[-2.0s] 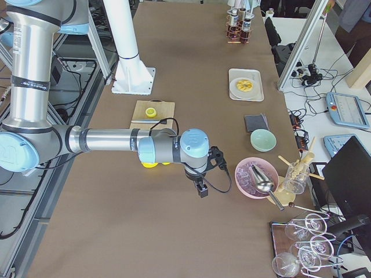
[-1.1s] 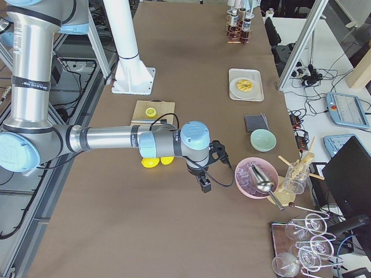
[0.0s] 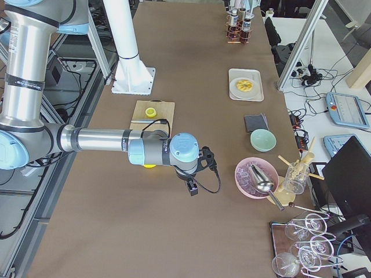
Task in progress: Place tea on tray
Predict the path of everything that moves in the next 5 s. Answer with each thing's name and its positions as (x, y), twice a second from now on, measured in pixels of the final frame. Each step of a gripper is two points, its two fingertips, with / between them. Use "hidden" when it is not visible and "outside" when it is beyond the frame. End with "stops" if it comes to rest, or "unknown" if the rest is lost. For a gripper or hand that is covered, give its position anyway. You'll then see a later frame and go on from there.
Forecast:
dark tea bottle with white cap: (233, 25) (232, 25) (232, 24) (233, 19) (231, 18) (224, 23) (217, 27) (202, 49) (196, 61) (193, 68) (192, 71)
robot's left gripper: (226, 7)/(225, 12) (233, 11)/(232, 16) (232, 15)/(231, 16) (231, 11)/(231, 12) outside outside (219, 8)/(221, 10) (200, 37)/(201, 39) (193, 54)/(194, 57) (190, 59)/(191, 62) (190, 50)/(192, 57)
robot's right gripper: (184, 171)/(192, 190) (182, 171)/(189, 190) (182, 170)/(189, 190) (182, 169)/(190, 188) (182, 169)/(190, 188) (188, 166)/(195, 185) (191, 162)/(199, 182) (190, 163)/(198, 182) (189, 165)/(196, 184) (189, 164)/(197, 184) (205, 146)/(211, 165)

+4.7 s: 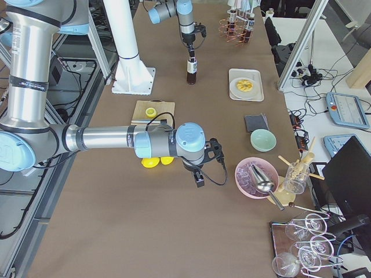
dark tea bottle with white cap: (192, 71) (192, 71) (192, 71) (192, 71) (192, 71) (192, 71) (199, 69) (215, 64) (232, 59) (242, 57) (245, 60)
robot's left gripper: (190, 57)/(191, 62) (191, 46)/(193, 53) (194, 34)/(194, 41) (201, 23)/(200, 30) (204, 20)/(202, 27) (204, 19)/(202, 27) (204, 19)/(202, 26) (204, 19)/(202, 26) (201, 17)/(199, 24) (203, 7)/(200, 14) outside
robot's right gripper: (191, 162)/(199, 182) (212, 130)/(218, 148) (214, 79)/(215, 94) (197, 54)/(195, 67) (187, 49)/(186, 60) (191, 52)/(190, 61) (193, 55)/(192, 60) (199, 50)/(199, 54) (231, 37)/(231, 40) (248, 42)/(248, 45) (251, 47)/(250, 51)

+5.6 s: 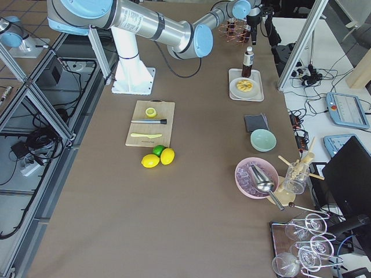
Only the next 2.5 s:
robot's right gripper: (254, 36)/(254, 45) (247, 47)/(250, 57) (236, 81)/(243, 91) (228, 124)/(239, 137) (215, 165)/(227, 183) (215, 171)/(226, 190)

